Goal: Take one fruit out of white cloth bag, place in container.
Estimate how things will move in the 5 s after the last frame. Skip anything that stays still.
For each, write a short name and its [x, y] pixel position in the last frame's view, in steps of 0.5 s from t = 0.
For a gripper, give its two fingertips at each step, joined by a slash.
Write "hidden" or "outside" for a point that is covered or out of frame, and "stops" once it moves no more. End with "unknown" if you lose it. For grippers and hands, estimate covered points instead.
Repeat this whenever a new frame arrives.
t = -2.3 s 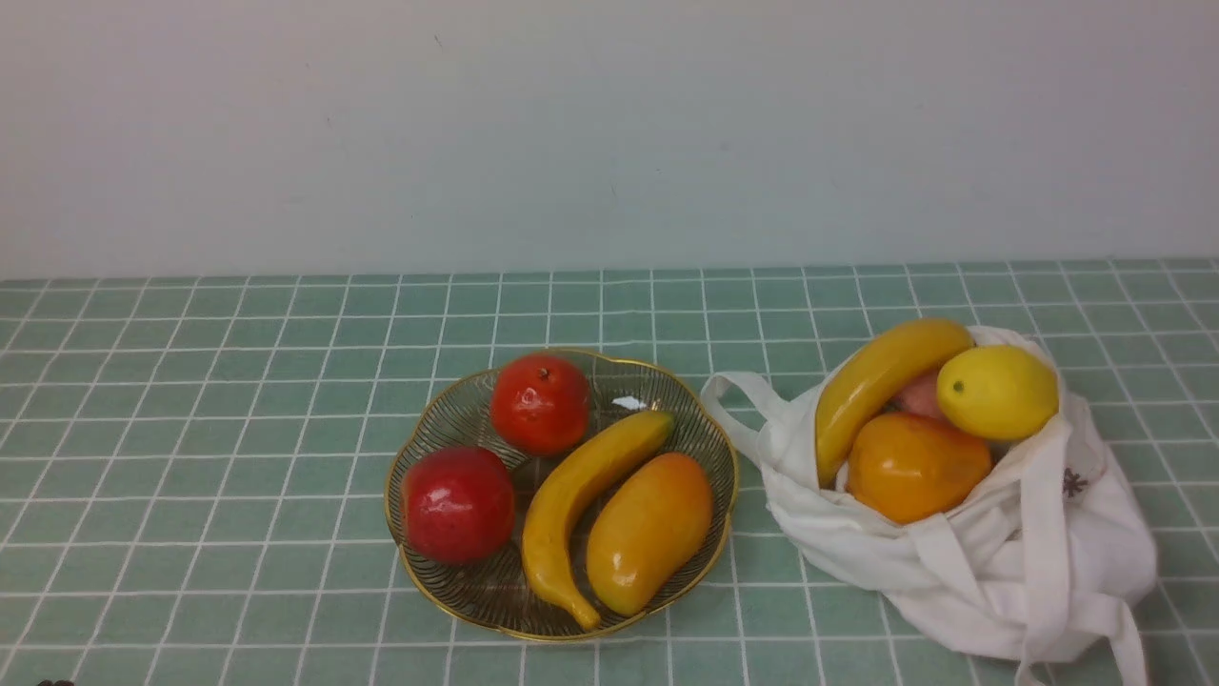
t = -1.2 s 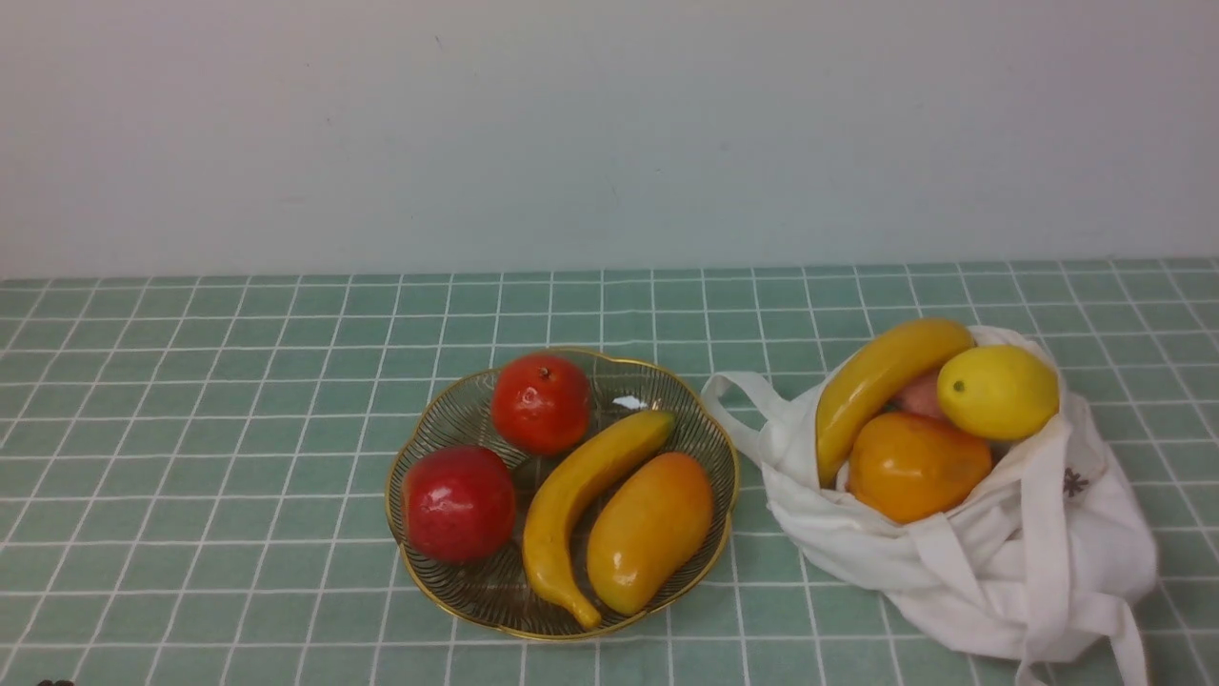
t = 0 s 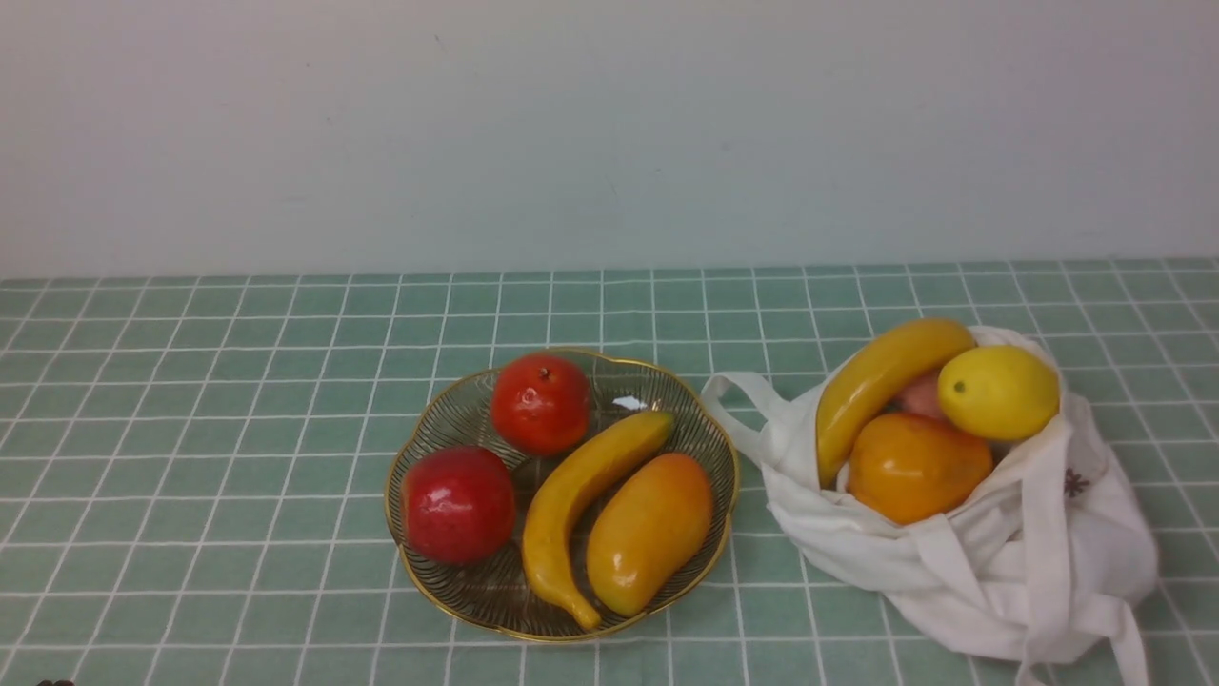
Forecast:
yellow lemon: [998, 393] [998, 393] [998, 393] [998, 393] [1009, 404] [1029, 421] [918, 373] [742, 370] [573, 415] [563, 462] [564, 540]
red apple: [459, 505] [459, 505] [459, 505] [459, 505] [459, 505] [459, 505] [459, 505] [459, 505] [459, 505] [457, 497] [452, 479]
robot's right gripper: outside outside [1031, 377]/[1033, 374] [965, 393]/[1013, 311] [949, 422]/[990, 346] [983, 420]/[1007, 368] [975, 354]/[1010, 302] [679, 351]/[714, 291] [542, 439]/[568, 379] [529, 445]/[566, 363] [560, 170]/[607, 122]

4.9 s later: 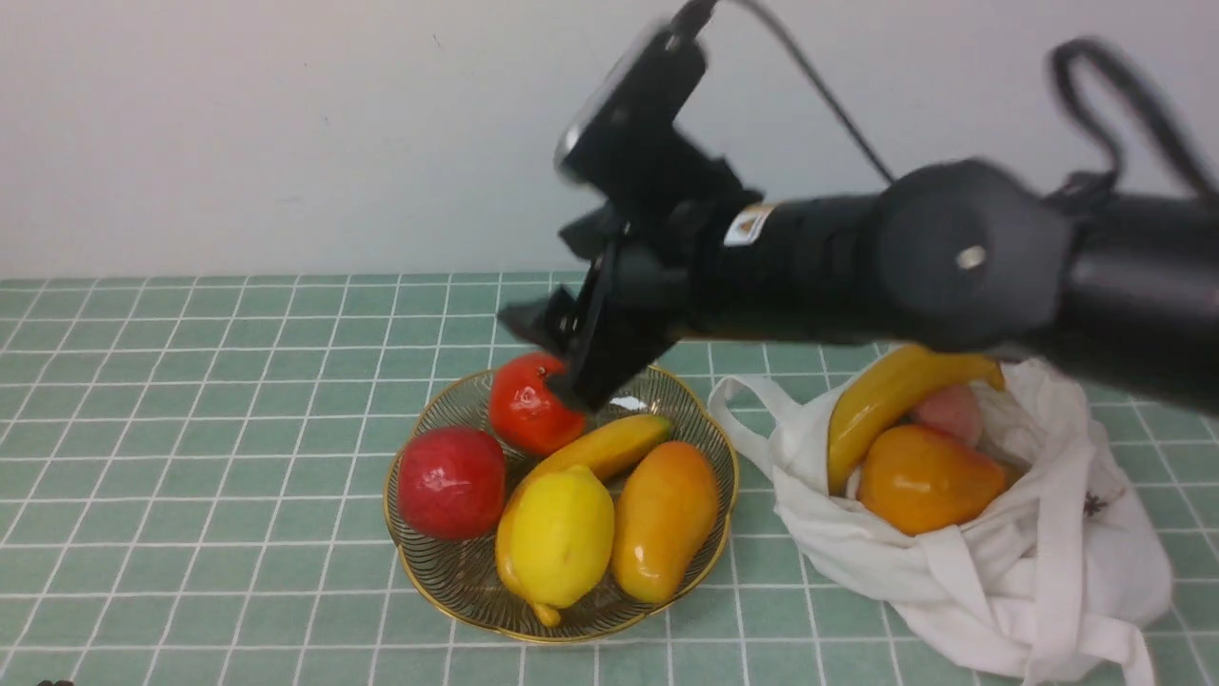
yellow lemon: [562, 535] [573, 558] stops
robot's right gripper: [523, 304]/[574, 232] outside outside outside outside outside outside stops

